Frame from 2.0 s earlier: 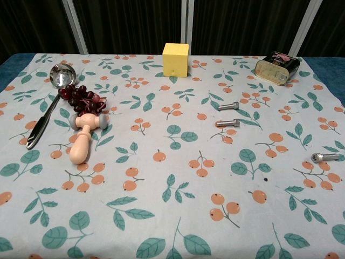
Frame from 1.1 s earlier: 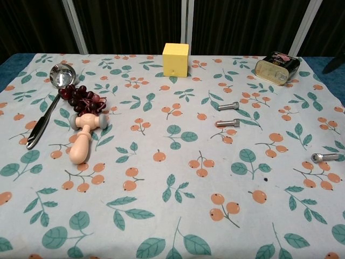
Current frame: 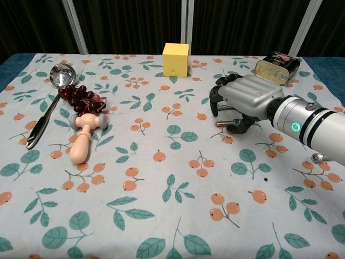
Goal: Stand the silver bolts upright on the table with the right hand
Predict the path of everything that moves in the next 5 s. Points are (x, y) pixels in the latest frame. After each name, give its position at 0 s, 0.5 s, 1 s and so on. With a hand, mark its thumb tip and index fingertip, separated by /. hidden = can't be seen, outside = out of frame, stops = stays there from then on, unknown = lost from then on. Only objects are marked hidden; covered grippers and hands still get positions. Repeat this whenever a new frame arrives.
silver bolt: (228, 124) (227, 124) (227, 120) (220, 123) (211, 125) (207, 126) stops
five-fingered robot hand: (227, 128)/(215, 116) (223, 129)/(215, 122) (223, 126)/(217, 123) (217, 125)/(211, 122) (211, 124)/(205, 121) (208, 124)/(202, 120) (208, 120)/(198, 118) (230, 105)/(217, 88) (227, 110)/(216, 97) (222, 109)/(215, 103) (221, 109)/(217, 105)

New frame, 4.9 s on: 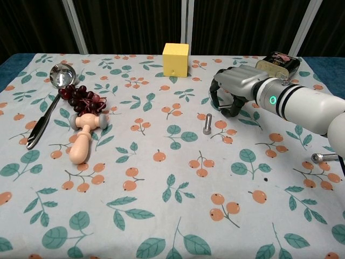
silver bolt: (229, 106) (226, 101) (215, 103) (209, 101) stops
five-fingered robot hand: (222, 111)/(217, 107) (221, 103)/(217, 99) (212, 97)/(209, 95) (209, 96)/(204, 93) (210, 97)/(202, 90) (230, 91)/(220, 72) (304, 108)/(293, 91) (344, 149)/(335, 138) (337, 156)/(325, 147) (336, 159)/(327, 151) (333, 159)/(327, 152)

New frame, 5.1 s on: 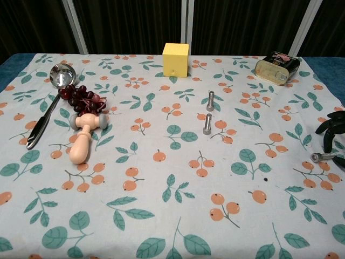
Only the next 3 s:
silver bolt: (323, 156) (319, 136) (292, 108) (275, 111) (272, 114) stops
five-fingered robot hand: (333, 159)/(327, 152) (327, 130)/(319, 127) (296, 101)/(289, 100) (280, 105)/(273, 104) (277, 109)/(269, 107) (282, 110)/(270, 101) (289, 99)/(270, 76)

